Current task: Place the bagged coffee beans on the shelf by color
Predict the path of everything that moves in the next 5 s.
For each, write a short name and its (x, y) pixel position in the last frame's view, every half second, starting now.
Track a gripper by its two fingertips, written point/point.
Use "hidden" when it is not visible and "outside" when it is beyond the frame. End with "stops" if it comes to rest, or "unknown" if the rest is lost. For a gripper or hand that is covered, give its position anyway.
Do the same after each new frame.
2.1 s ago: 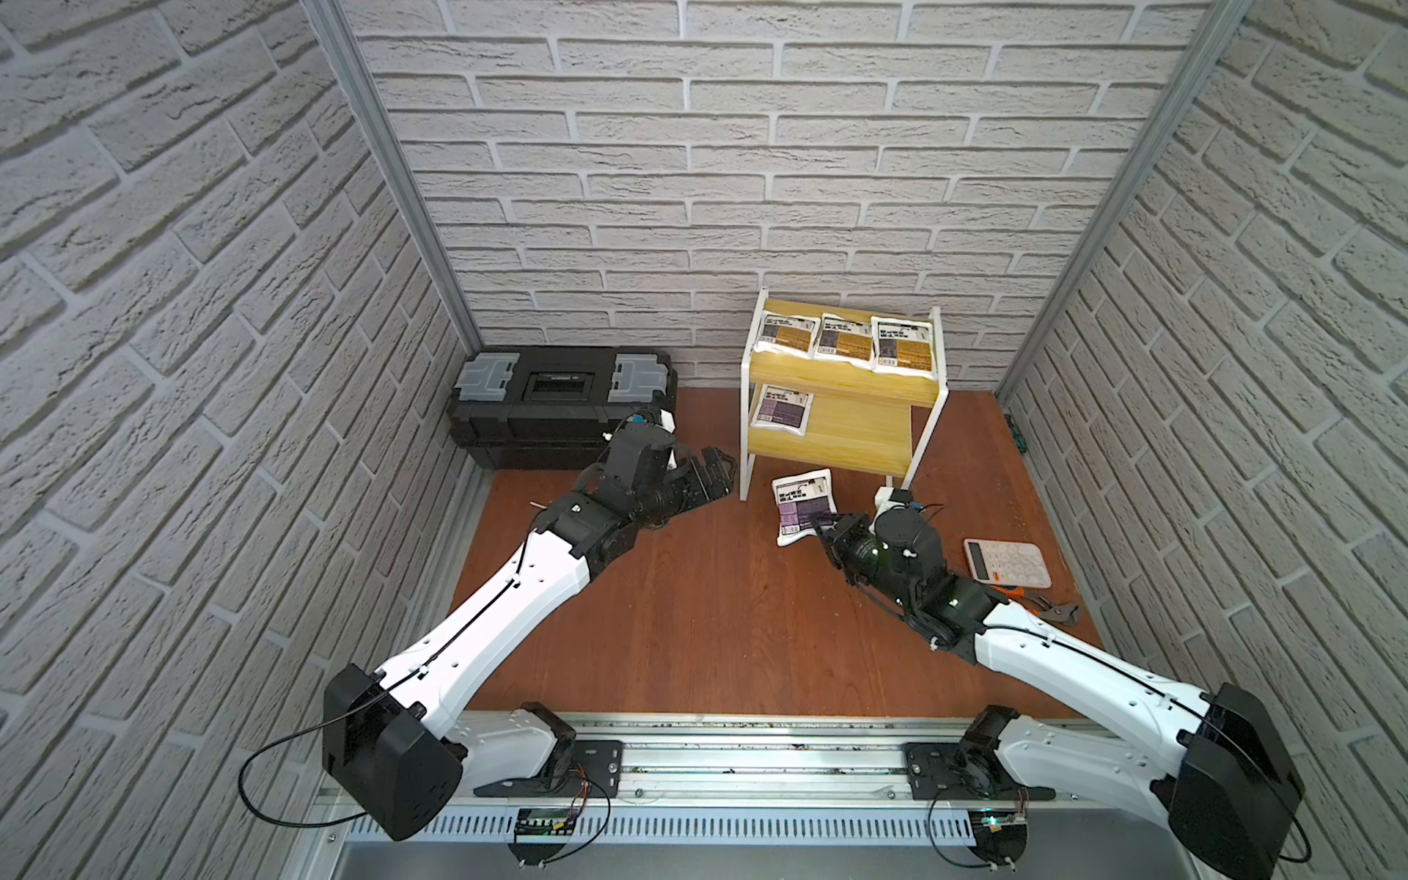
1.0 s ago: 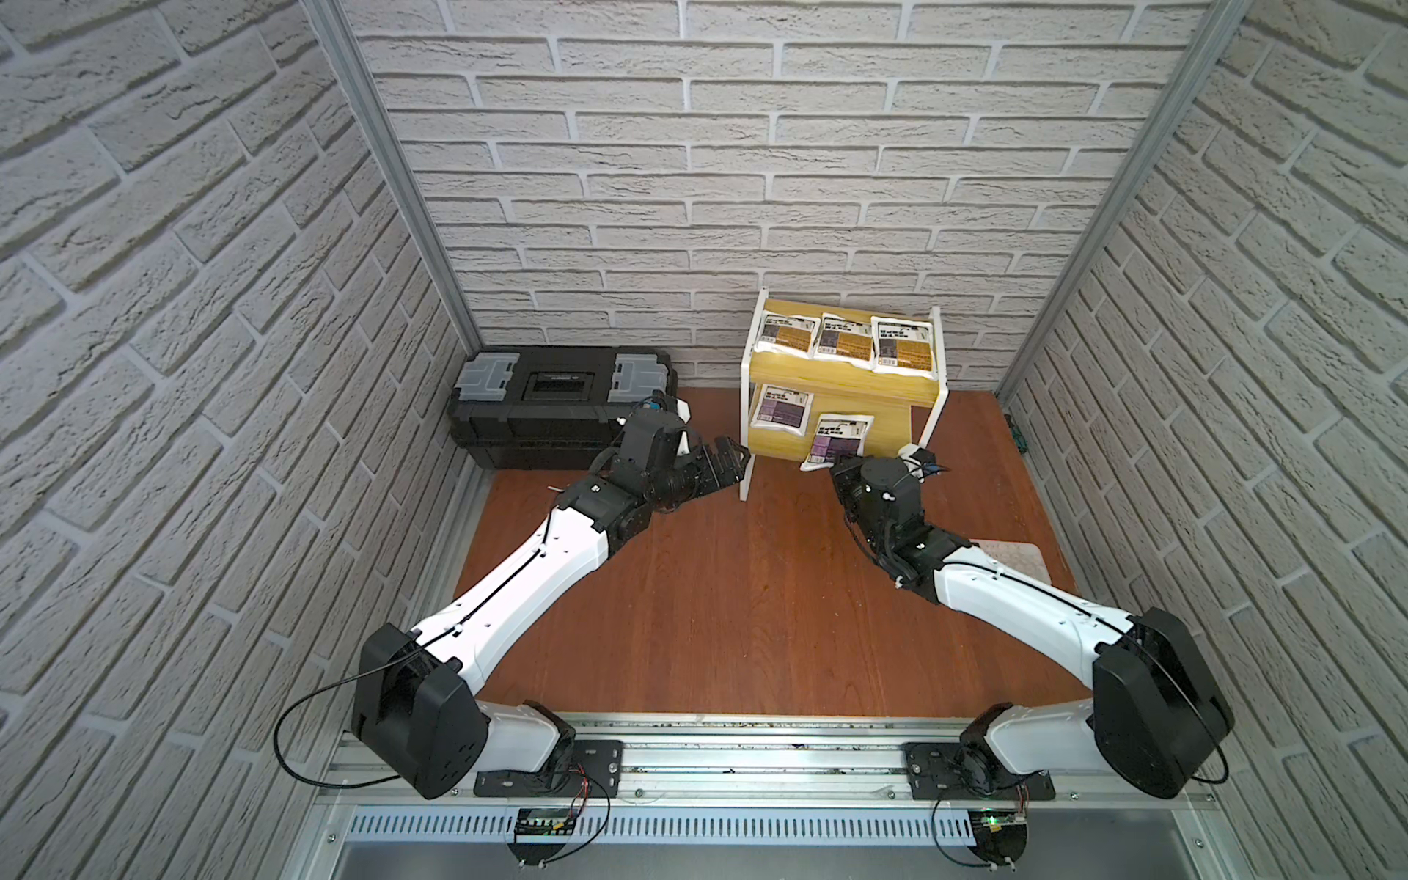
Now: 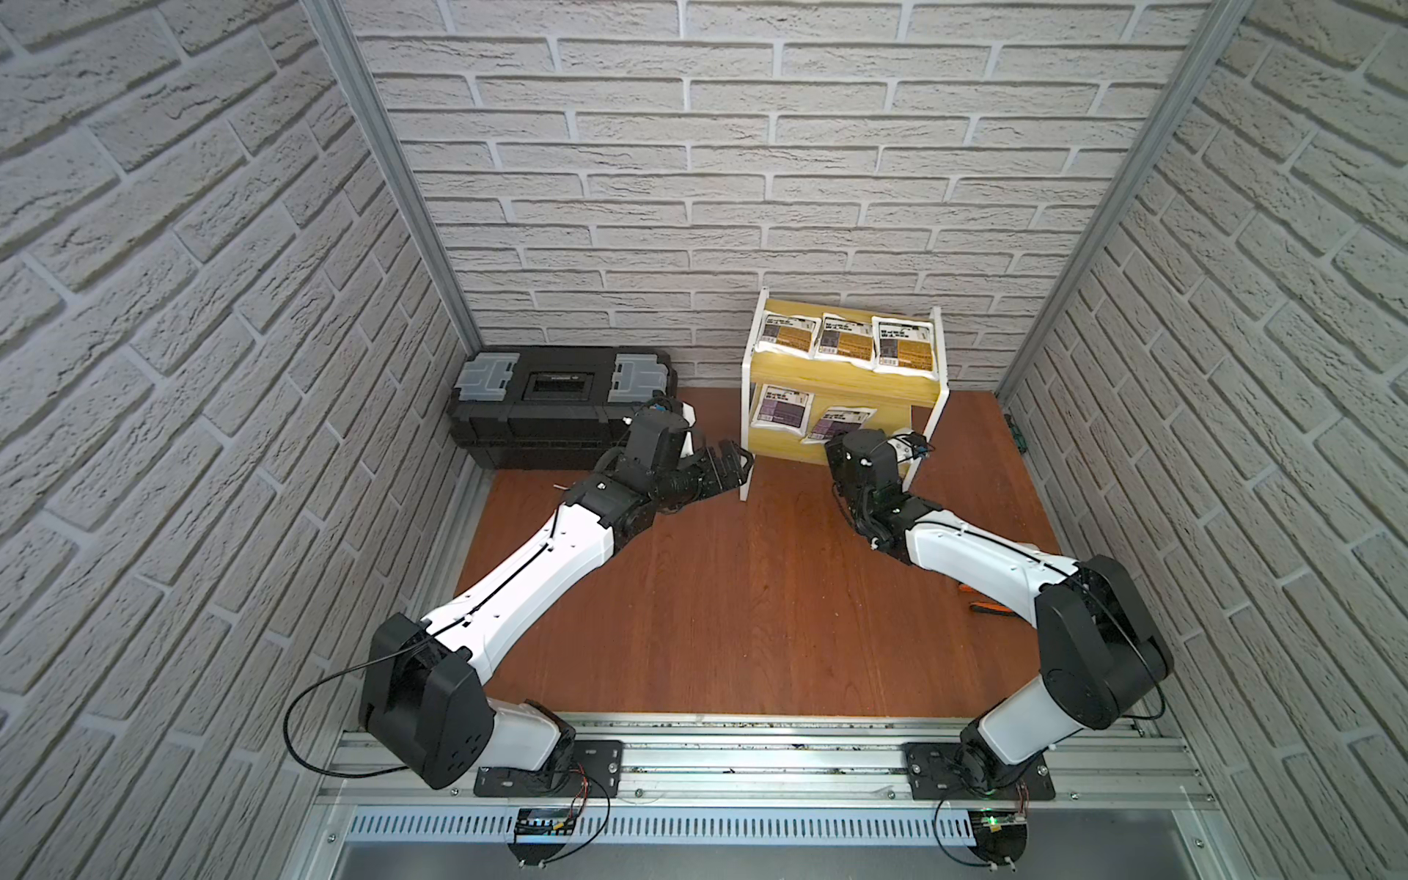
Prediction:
purple and white coffee bag: (834, 427) (841, 437) (852, 451) (869, 473) (862, 473) (849, 466) (839, 450) stops
robot's left gripper: (706, 478)/(751, 459) (707, 479)/(752, 461) (712, 477)/(760, 465) (721, 490)/(773, 488) (732, 494)/(784, 494) (737, 489)/(789, 490) (750, 483)/(801, 484) (773, 476)/(824, 478) (785, 467)/(836, 469) stops
robot's right gripper: (839, 430)/(841, 438) (839, 429)/(848, 454) (843, 429)/(861, 462) (866, 457)/(891, 490) (875, 483)/(883, 494) (866, 481)/(866, 482) (852, 463)/(853, 464) (851, 462)/(853, 466) (851, 454)/(862, 476) (856, 449)/(866, 472) (869, 450)/(880, 474)

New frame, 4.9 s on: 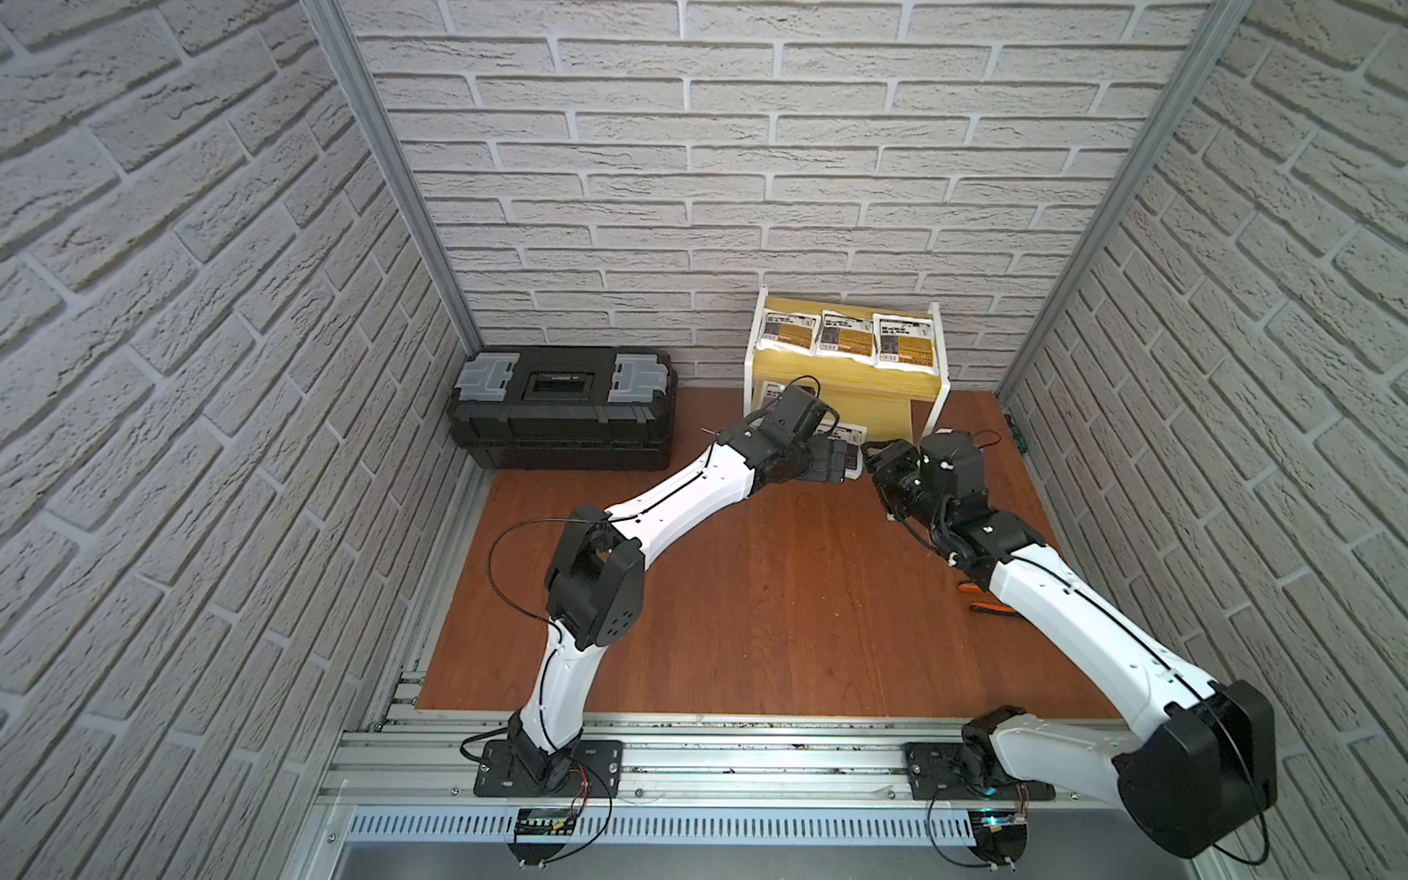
robot's left gripper: (793, 458)/(845, 462) (772, 476)/(827, 484) (706, 470)/(763, 471) (696, 474)/(752, 473) (696, 475)/(752, 475) (715, 481)/(770, 485) (768, 476)/(821, 480) (791, 452)/(843, 450) (794, 449)/(846, 446) (741, 466)/(797, 464) (672, 473)/(727, 465)
robot's right gripper: (865, 445)/(875, 468) (852, 489)/(868, 509) (822, 496)/(840, 515) (829, 463)/(846, 483) (829, 460)/(845, 479) (839, 461)/(858, 481) (900, 500)/(923, 520) (909, 519)/(932, 539) (907, 517)/(930, 538) (848, 486)/(869, 501) (815, 465)/(839, 474)

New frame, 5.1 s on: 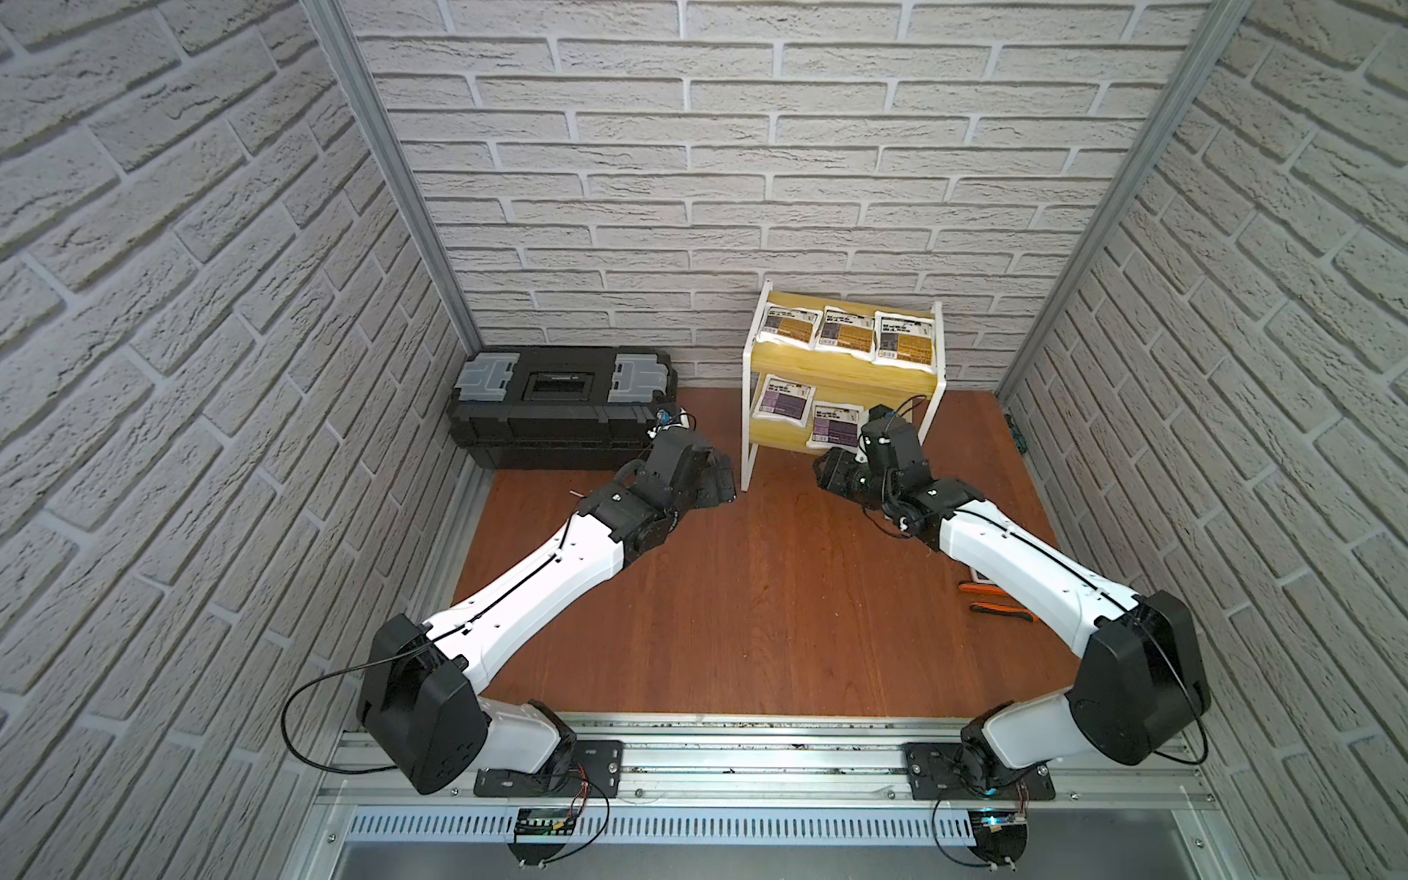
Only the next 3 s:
robot's left gripper: (669, 473)/(725, 466) (662, 481)/(718, 474) (660, 482)/(715, 474) (631, 471)/(691, 467) (538, 481)/(602, 476) (517, 521)/(575, 517) (535, 519)/(589, 520)
robot's right gripper: (814, 463)/(838, 472) (813, 443)/(837, 454) (809, 446)/(832, 458) (870, 499)/(901, 511) (947, 481)/(1007, 503) (939, 503)/(995, 518) (913, 508)/(966, 515)

